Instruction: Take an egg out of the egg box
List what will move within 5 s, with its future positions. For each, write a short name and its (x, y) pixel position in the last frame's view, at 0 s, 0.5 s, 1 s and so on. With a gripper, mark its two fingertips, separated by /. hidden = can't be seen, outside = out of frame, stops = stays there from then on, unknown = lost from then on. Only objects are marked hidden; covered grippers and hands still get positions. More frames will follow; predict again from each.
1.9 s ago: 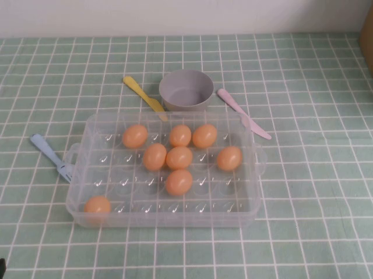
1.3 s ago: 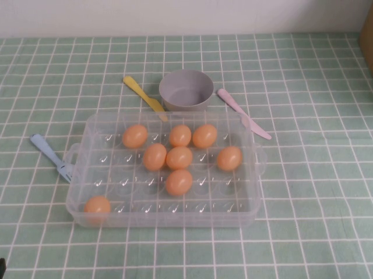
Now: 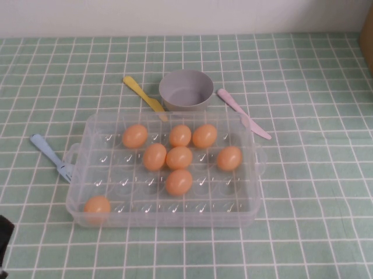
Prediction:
robot's left gripper: outside (39, 177)/(39, 177) (72, 166)/(72, 166) (104, 169)/(104, 169) (91, 174)/(123, 185) (87, 184)/(118, 196) (88, 191)/(118, 203) (86, 190)/(110, 200) (86, 191)/(110, 201) (86, 194)/(110, 203) (87, 195)/(112, 204)

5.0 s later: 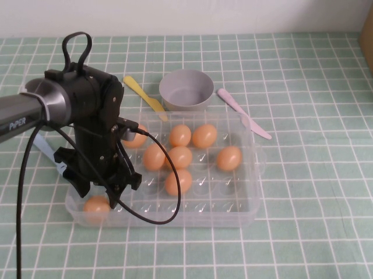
robot's left gripper: (87, 195)/(112, 204) (90, 197)/(112, 204) (97, 199)/(110, 204) (98, 199)/(110, 203) (98, 199)/(110, 203) (97, 199)/(109, 203) (96, 196)/(108, 200) (92, 190)/(118, 201) (93, 185)/(120, 194) (84, 189)/(113, 198) (85, 194)/(113, 203)

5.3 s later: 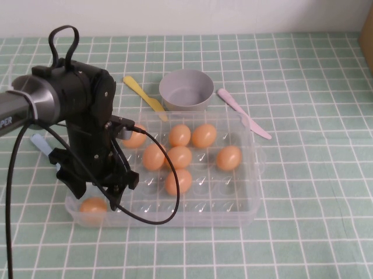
brown egg: (93, 211) (91, 210) (101, 185) (111, 159) (125, 134) (146, 110) (167, 86) (174, 84) (175, 89) (180, 92) (189, 94)
robot's left gripper: (83, 195)/(111, 204) (84, 200)/(112, 210) (89, 202)/(107, 208) (93, 181)/(112, 187) (131, 95)/(149, 98) (163, 58)/(178, 60) (169, 71)/(183, 74) (176, 72)/(190, 77) (177, 78)/(191, 83) (180, 81)/(193, 88) (179, 71)/(196, 80)

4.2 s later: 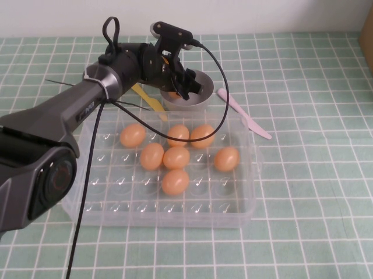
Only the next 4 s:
brown egg: (175, 91) (183, 93) (192, 95) (199, 96) stops
robot's left gripper: (177, 79)/(191, 84) (180, 80)/(196, 89) (179, 46)/(189, 52) (137, 50)/(137, 51) (43, 150)/(43, 150) outside outside outside outside

